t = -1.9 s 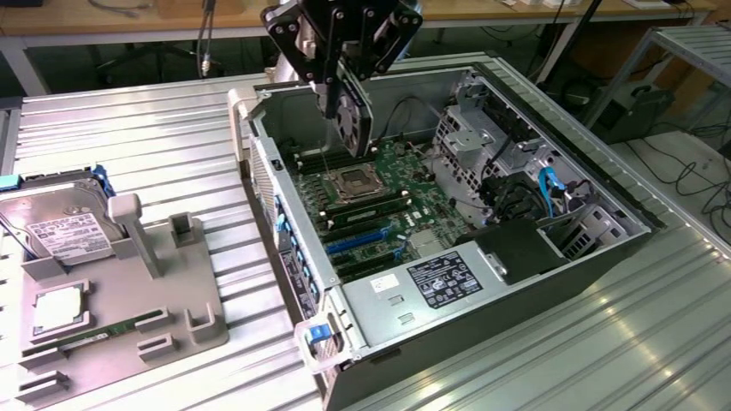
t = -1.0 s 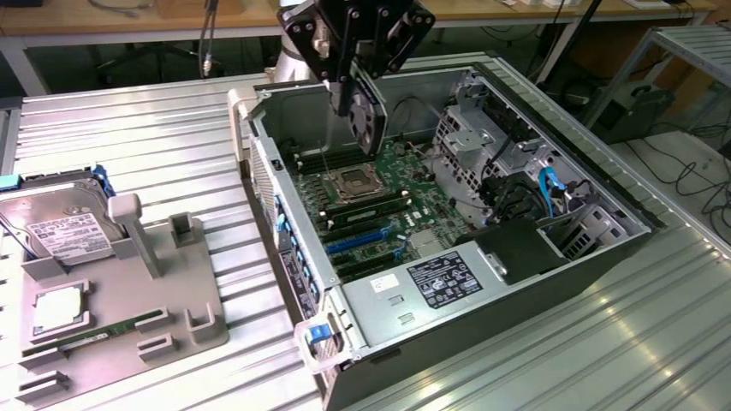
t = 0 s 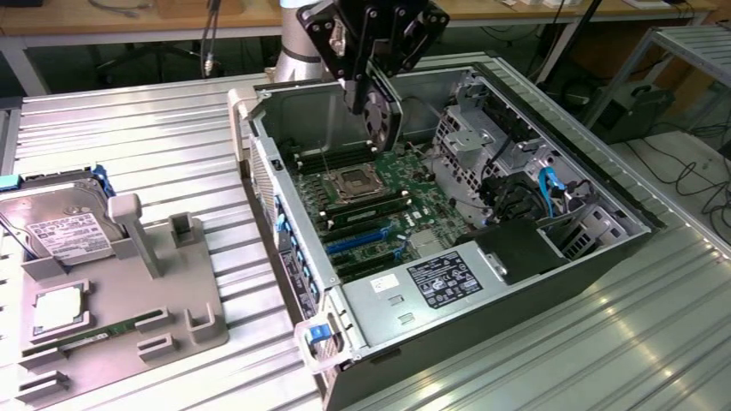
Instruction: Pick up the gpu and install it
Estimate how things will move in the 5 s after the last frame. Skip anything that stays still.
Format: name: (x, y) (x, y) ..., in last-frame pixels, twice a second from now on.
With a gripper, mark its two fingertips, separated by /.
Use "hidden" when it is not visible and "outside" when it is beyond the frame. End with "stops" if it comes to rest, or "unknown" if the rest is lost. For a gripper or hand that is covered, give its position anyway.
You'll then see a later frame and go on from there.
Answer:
graphics card with fan: (364, 92) (370, 92) (376, 91) (381, 90) (387, 89) (393, 88) (397, 87) (402, 86) (407, 85) (412, 85) (416, 83)
gripper: (372, 106)/(356, 108) (378, 105)/(362, 107) (383, 104)/(367, 106) (388, 103)/(373, 106) (393, 102)/(378, 105) (397, 102)/(382, 104) (402, 101)/(387, 103) (406, 100)/(391, 103) (411, 99)/(396, 102) (416, 99)/(402, 101) (421, 98)/(407, 100)

